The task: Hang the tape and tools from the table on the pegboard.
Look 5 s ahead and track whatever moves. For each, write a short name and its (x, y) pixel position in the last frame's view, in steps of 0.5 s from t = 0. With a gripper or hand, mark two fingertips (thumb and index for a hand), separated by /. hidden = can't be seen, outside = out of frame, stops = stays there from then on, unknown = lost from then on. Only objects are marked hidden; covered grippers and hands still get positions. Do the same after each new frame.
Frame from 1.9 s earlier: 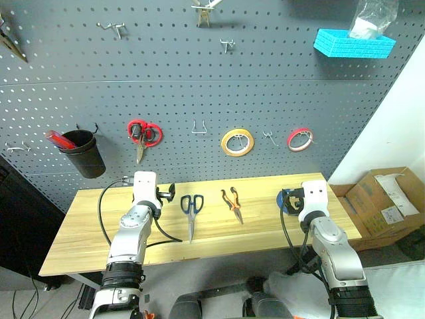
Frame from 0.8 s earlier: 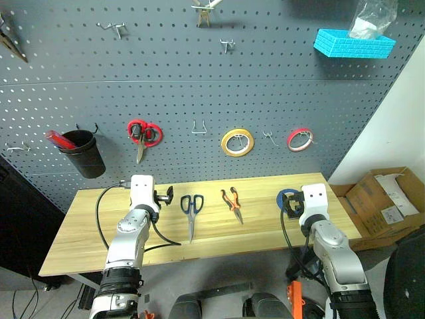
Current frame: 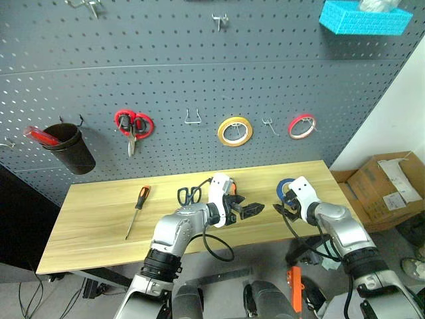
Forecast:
blue tape roll: (289, 191) (293, 180) (295, 175) (294, 177) (289, 169) (282, 152) (276, 136) (282, 131) (275, 133) (261, 134) (258, 134)
orange-handled pliers: (231, 195) (232, 184) (232, 179) (231, 179) (232, 183) (231, 189) (231, 195) (230, 195) (230, 195) (229, 195) (226, 195)
blue-handled scissors: (189, 206) (187, 195) (186, 191) (185, 191) (187, 194) (188, 200) (189, 207) (188, 207) (188, 207) (187, 207) (185, 208)
orange and black screwdriver: (138, 209) (134, 198) (132, 194) (130, 194) hidden hidden hidden (136, 211) (136, 211) (136, 211) hidden
left gripper: (265, 206)/(244, 197) (267, 208)/(246, 200) (270, 206)/(249, 198) (273, 204)/(252, 196) (271, 190)/(251, 183) (263, 171)/(245, 166) (255, 152)/(239, 149) (259, 150)/(243, 149) (262, 149)/(246, 148) (261, 150)/(245, 149) (252, 156)/(236, 154)
right gripper: (273, 205)/(292, 189) (278, 196)/(296, 181) (283, 186)/(297, 175) (286, 186)/(294, 180) (280, 182)/(286, 176) (270, 169)/(276, 162) (260, 156)/(266, 148) (268, 150)/(273, 142) (265, 154)/(272, 144) (264, 164)/(276, 146) (260, 172)/(276, 153)

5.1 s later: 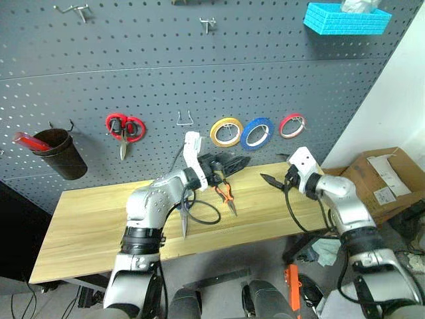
blue tape roll: (257, 134) (265, 132) (272, 127) (275, 123) (278, 120) (280, 116) (280, 118) (279, 120) (282, 122) stops
orange-handled pliers: (226, 195) (229, 193) (232, 190) (232, 187) (232, 183) (234, 177) (222, 142) (210, 106) (199, 90) (210, 68) (204, 55)
blue-handled scissors: (184, 208) (187, 205) (189, 200) (189, 197) (190, 194) (192, 191) (192, 193) (192, 194) stops
orange and black screwdriver: hidden hidden (136, 203) (136, 200) (137, 197) (137, 194) (138, 195) (138, 196) (139, 197) (141, 196) (142, 195)
left gripper: (250, 158)/(234, 155) (226, 188)/(207, 184) (209, 213)/(188, 207) (212, 208)/(190, 203) (214, 204)/(192, 199) (216, 197)/(195, 193) (213, 187)/(193, 186) (210, 177)/(192, 180) (207, 169)/(190, 173) stops
right gripper: (260, 174)/(276, 154) (239, 185)/(254, 169) (224, 193)/(238, 179) (227, 191)/(238, 180) (229, 189)/(238, 182) (233, 186)/(239, 182) (220, 152)/(227, 149) (207, 119)/(214, 116) (197, 106)/(205, 104) (205, 87)/(215, 84) (199, 74)/(209, 72)
human hand: outside outside (409, 245)/(381, 252) outside outside outside outside outside (418, 280)/(407, 272) (418, 264)/(407, 259) (410, 242)/(398, 235)

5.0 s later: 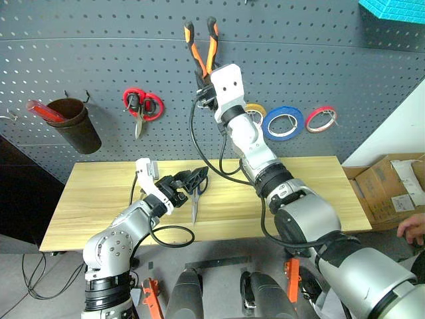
blue tape roll: (283, 124) (282, 123) (283, 124) (285, 124) (283, 124) (286, 121) (290, 118) (294, 118) (284, 117) (282, 117) (274, 119)
orange-handled pliers: (204, 55) (209, 66) (209, 64) (204, 61) (208, 57) (208, 59) (211, 81) (205, 93) (193, 94) (192, 95) (185, 100)
left gripper: (208, 167)/(191, 171) (208, 168)/(191, 172) (208, 169)/(191, 172) (208, 169)/(191, 173) (207, 171)/(191, 175) (206, 177)/(189, 183) (203, 183)/(185, 189) (207, 177)/(189, 183) (191, 197)/(163, 193) (207, 194)/(178, 191) (197, 201)/(180, 199)
right gripper: (199, 74)/(209, 72) (205, 84)/(214, 81) (203, 82)/(213, 79) (199, 79)/(209, 77) (202, 75)/(212, 73) (202, 77)/(212, 74) (204, 98)/(214, 94) (204, 122)/(230, 115) (232, 198)/(246, 173) (235, 202)/(246, 174) (235, 210)/(244, 180)
human hand: (410, 242)/(398, 235) (410, 244)/(399, 238) (412, 251)/(401, 246) (416, 269)/(405, 264) (422, 273)/(414, 269) (424, 275)/(418, 271) (424, 276)/(419, 272) (422, 238)/(412, 236) (404, 280)/(392, 277) outside (424, 248)/(416, 245)

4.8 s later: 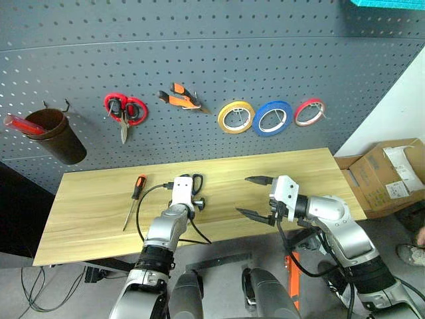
blue tape roll: (273, 118) (276, 120) (273, 120) (277, 130) (278, 137) (277, 139) (277, 140) (277, 140) (277, 130) (282, 113) (282, 109)
orange-handled pliers: (183, 100) (188, 101) (185, 101) (194, 109) (200, 116) (202, 118) (203, 119) (203, 119) (199, 110) (188, 91) (184, 86)
blue-handled scissors: (190, 193) (189, 193) (191, 193) (162, 157) (146, 137) (146, 140) (149, 144) (151, 137) (145, 126) (127, 113) (121, 110)
orange and black screwdriver: (135, 199) (139, 199) (136, 199) (142, 202) (146, 205) (147, 206) (147, 207) (147, 207) (145, 201) (136, 193) (139, 190)
left gripper: (203, 199)/(179, 196) (189, 205)/(182, 203) (189, 206)/(185, 204) (156, 175)/(151, 174) (140, 159)/(134, 157) (144, 162)/(138, 161) (149, 165)/(143, 163) (162, 170)/(132, 169) (145, 179)/(108, 178) (146, 177)/(113, 175) (150, 177)/(126, 176)
right gripper: (235, 208)/(244, 179) (234, 212)/(243, 181) (234, 204)/(244, 175) (222, 183)/(240, 156) (218, 166)/(240, 142) (223, 162)/(245, 139) (225, 161)/(248, 140) (227, 164)/(249, 142) (201, 180)/(222, 154) (179, 182)/(199, 155) (177, 179)/(197, 151)
human hand: (424, 248)/(416, 245) outside (424, 232)/(416, 233) (424, 265)/(418, 264) (420, 289)/(412, 287) (410, 266)/(400, 266) (400, 234)/(392, 237) (391, 230)/(384, 233) (402, 234)/(394, 236) (415, 262)/(404, 260) (411, 246)/(402, 245)

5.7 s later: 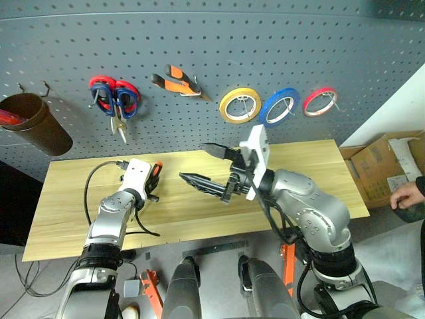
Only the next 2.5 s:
blue tape roll: (279, 108) (278, 129) (279, 139) (280, 139) stops
orange-handled pliers: (180, 84) (195, 108) (205, 117) (207, 117) stops
blue-handled scissors: (116, 108) (139, 125) (153, 132) stops
orange and black screwdriver: (147, 187) (108, 170) (78, 97) hidden hidden hidden
left gripper: (152, 181)/(145, 178) (112, 163)/(104, 162) (82, 95)/(74, 95) (86, 83)/(67, 84) (91, 77)/(59, 79) (96, 68)/(50, 72)
right gripper: (179, 174)/(199, 146) (184, 135)/(209, 116) (175, 113)/(202, 92) (177, 107)/(204, 86) (181, 104)/(208, 84) (186, 106)/(214, 84)
human hand: (400, 207)/(393, 209) (386, 226)/(379, 228) (390, 255)/(382, 256) (389, 251)/(381, 253) (388, 246)/(381, 249) (389, 239)/(382, 242)

